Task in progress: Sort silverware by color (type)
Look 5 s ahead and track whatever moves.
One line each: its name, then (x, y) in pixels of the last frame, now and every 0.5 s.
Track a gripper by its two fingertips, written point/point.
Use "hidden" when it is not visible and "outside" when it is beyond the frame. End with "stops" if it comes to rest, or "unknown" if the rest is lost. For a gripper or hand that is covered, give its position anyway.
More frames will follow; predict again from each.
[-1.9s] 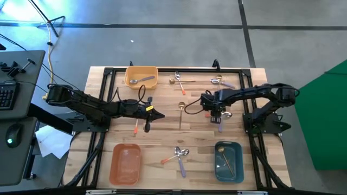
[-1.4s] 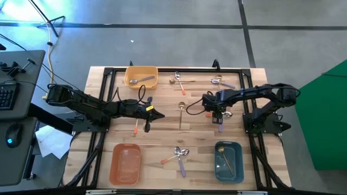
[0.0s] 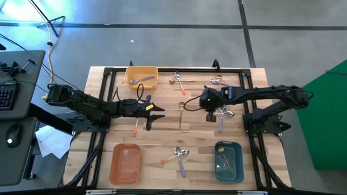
orange-handled spoon: (222, 113) (222, 113) (222, 113) (222, 113) (221, 115) (214, 112) (201, 110) (191, 111) (185, 112) (184, 113) (181, 114)
robot's left gripper: (165, 111)/(165, 116) (165, 112)/(165, 117) (164, 113)/(164, 118) (164, 113)/(164, 118) (164, 113)/(164, 118) (165, 112)/(165, 116) (166, 113)/(166, 118) (175, 111)/(175, 117) (186, 111)/(186, 118) (189, 114)/(189, 116) (184, 114)/(184, 114)
robot's right gripper: (203, 108)/(203, 108) (216, 111)/(216, 109) (218, 117)/(218, 112) (216, 115)/(217, 111) (216, 115)/(216, 114) (210, 112)/(210, 112) (187, 109)/(187, 109) (183, 110)/(183, 110) (184, 114)/(184, 114) (184, 114)/(183, 114) (183, 112)/(183, 108)

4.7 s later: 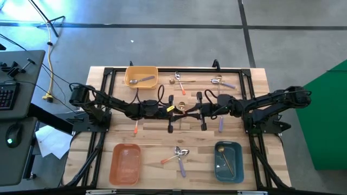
orange-handled spoon: (184, 113) (178, 115) (158, 123) (142, 137) (138, 148) (142, 155) (131, 159) (125, 163) hidden hidden (125, 166)
robot's left gripper: (188, 114)/(188, 115) (180, 114)/(180, 114) (157, 123)/(157, 123) (140, 141)/(140, 141) (141, 157)/(141, 157) (141, 162)/(141, 162) (132, 163)/(132, 164) (128, 162)/(128, 162) (129, 165)/(129, 166) (131, 165)/(133, 170) (156, 156)/(157, 159)
robot's right gripper: (184, 115)/(183, 114) (184, 107)/(184, 102) (191, 97)/(192, 94) (194, 100)/(194, 100) (195, 109)/(195, 109) (195, 110)/(195, 110) (196, 109)/(196, 109) (196, 109)/(196, 109) (196, 109)/(196, 109) (197, 110)/(197, 110) (200, 111)/(200, 111)

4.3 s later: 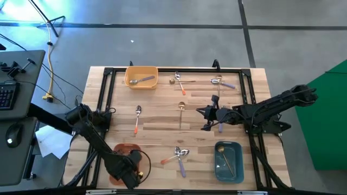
robot's left gripper: (130, 165)/(132, 168) (146, 161)/(146, 165) (163, 150)/(163, 153) (176, 136)/(177, 141) (187, 123)/(186, 127) (188, 96)/(188, 97) (182, 84)/(182, 84) (173, 85)/(173, 85) (171, 83)/(171, 83) (170, 81)/(170, 81) (166, 80)/(166, 80)
robot's right gripper: (196, 109)/(196, 109) (198, 110)/(198, 110) (204, 109)/(204, 109) (203, 110)/(203, 110) (198, 106)/(198, 106) (196, 86)/(196, 86) (199, 76)/(199, 76) (205, 75)/(205, 75) (223, 79)/(225, 77) (222, 84)/(224, 81) (224, 80)/(225, 77)

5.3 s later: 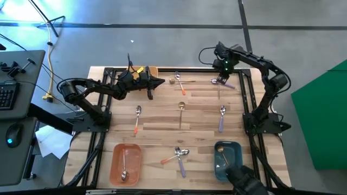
robot's right gripper: (224, 79)/(225, 76) (222, 85)/(225, 80) (222, 85)/(224, 79) (224, 82)/(226, 77) (218, 82)/(221, 78) (214, 82)/(216, 77) (227, 83)/(228, 83) (229, 85)/(231, 85) (227, 80)/(232, 80) (227, 81)/(232, 81) (226, 84)/(231, 83)

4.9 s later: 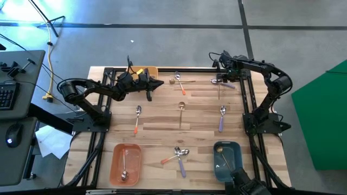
teal tray: (228, 161) (228, 161) (229, 162) (231, 163) (233, 164) (235, 164) stops
gold spoon: (224, 159) (224, 159) (225, 160) (226, 160) (228, 161) (229, 162) stops
robot's right gripper: (227, 83)/(232, 82) (223, 82)/(227, 79) (223, 83)/(225, 80) (224, 85)/(226, 82) (225, 85)/(227, 82) (225, 87)/(227, 84) (226, 84)/(226, 84) (222, 80)/(223, 80) (220, 81)/(221, 78) (222, 79)/(225, 77) (222, 77)/(226, 77)

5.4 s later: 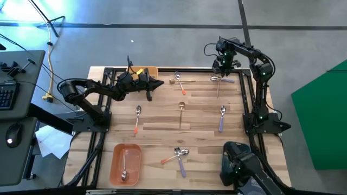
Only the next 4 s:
purple-handled spoon: (222, 80) (222, 80) (222, 80) hidden hidden hidden hidden (209, 86) (210, 85)
gold spoon: (219, 84) (219, 84) (219, 84) (219, 84) (218, 84) (214, 85) (206, 91) stops
robot's right gripper: (223, 78)/(227, 77) (222, 77)/(224, 76) (215, 86)/(215, 86) (218, 84)/(220, 84) (216, 89)/(219, 89) (212, 92)/(212, 92) (203, 97)/(205, 97) (206, 88)/(210, 83) (208, 89)/(210, 84)

